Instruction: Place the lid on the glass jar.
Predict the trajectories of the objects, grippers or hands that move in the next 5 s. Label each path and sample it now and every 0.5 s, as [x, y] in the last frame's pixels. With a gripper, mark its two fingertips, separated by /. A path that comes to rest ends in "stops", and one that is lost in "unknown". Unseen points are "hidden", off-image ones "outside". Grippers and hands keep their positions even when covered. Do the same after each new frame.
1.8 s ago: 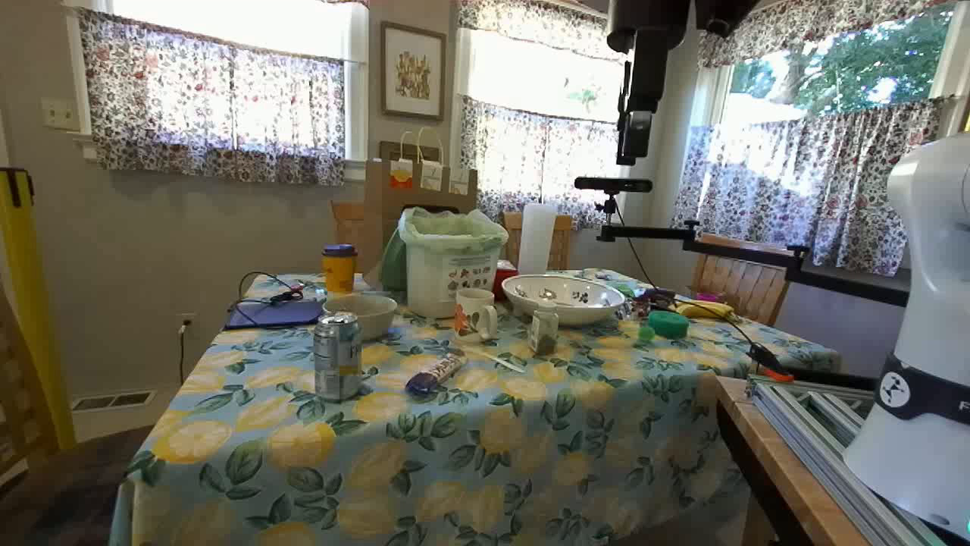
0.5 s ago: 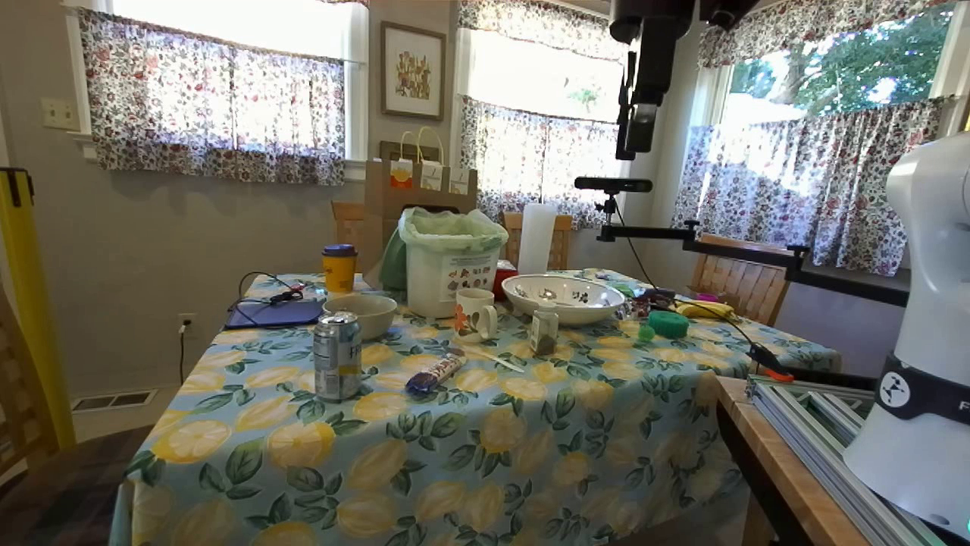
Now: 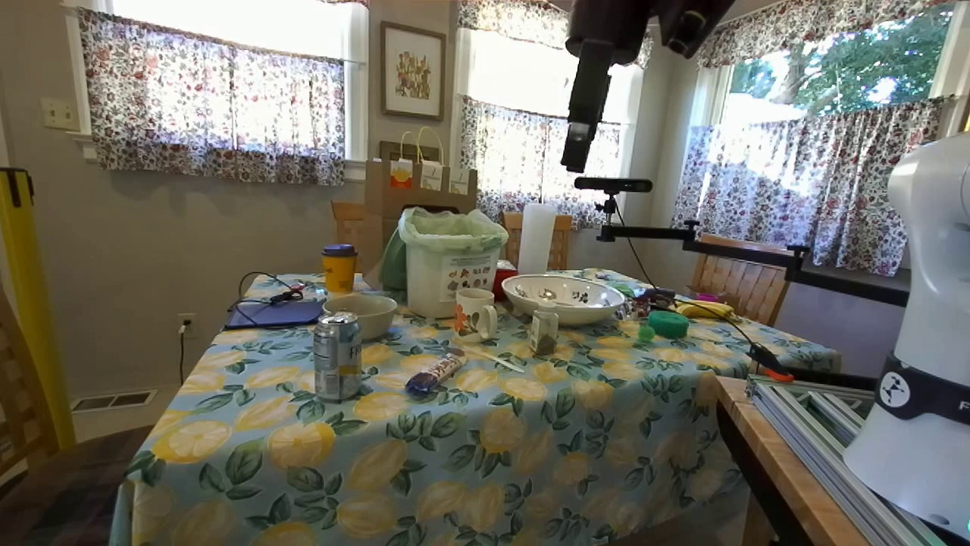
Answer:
gripper: [573, 172]/[571, 169] [531, 211]/[511, 215] [519, 234]/[494, 239] [518, 234]/[492, 239] [510, 252]/[481, 259] [502, 284]/[468, 295] [497, 293]/[461, 304] [494, 300]/[457, 312] [493, 300]/[455, 312] [495, 316]/[458, 330] [486, 327]/[448, 338]

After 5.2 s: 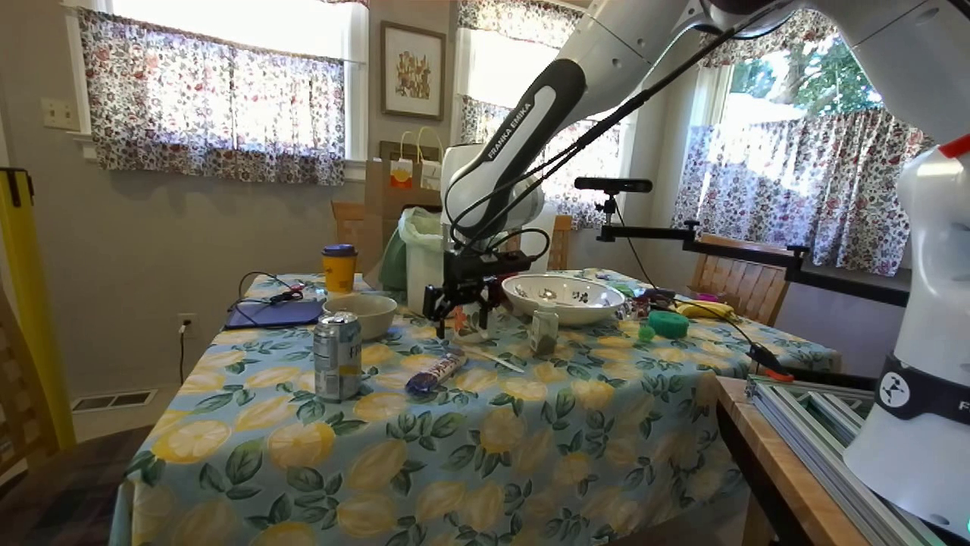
small green jar lid: [453, 353] [453, 353] [453, 353] [453, 353] [453, 351] [453, 341] [464, 298] [486, 284] [507, 282] [509, 281] [524, 274]
gripper: [481, 327]/[442, 337] [474, 334]/[436, 345] [471, 341]/[432, 353] [469, 342]/[432, 353] [461, 350]/[442, 357] [461, 338]/[442, 343] [473, 293]/[453, 296] [493, 284]/[473, 286] [517, 281]/[498, 284] [517, 281]/[498, 284] [532, 274]/[513, 276]

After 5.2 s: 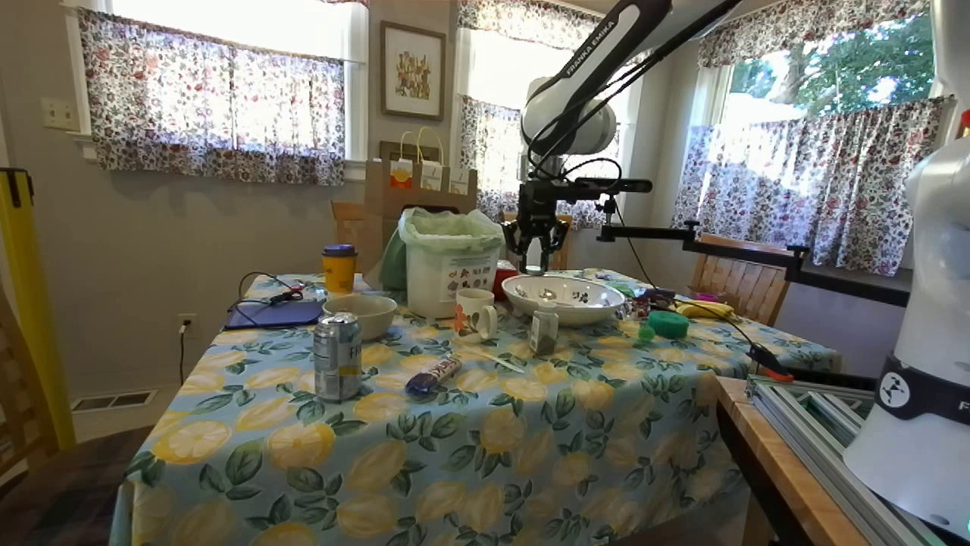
small green jar lid: [533, 270] [552, 285] [554, 288] [553, 290] [553, 294] [551, 296] stops
gripper: [542, 270]/[523, 271] [562, 284]/[543, 286] [564, 288]/[545, 291] [563, 288]/[544, 290] [563, 291]/[545, 294] [561, 295]/[542, 297] stops

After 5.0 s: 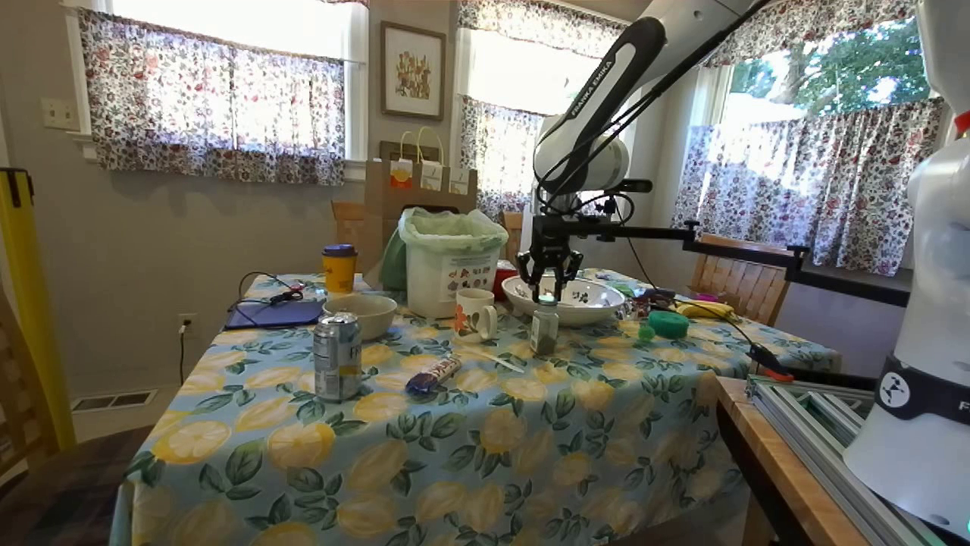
gripper: [556, 299]/[537, 300] [556, 299]/[536, 301] [555, 299]/[536, 301] [555, 299]/[536, 301] [555, 297]/[536, 299] [555, 296]/[535, 298] [555, 298]/[536, 300] [556, 299]/[537, 301] [557, 299]/[536, 301] [565, 292]/[527, 295] [558, 260]/[519, 260]

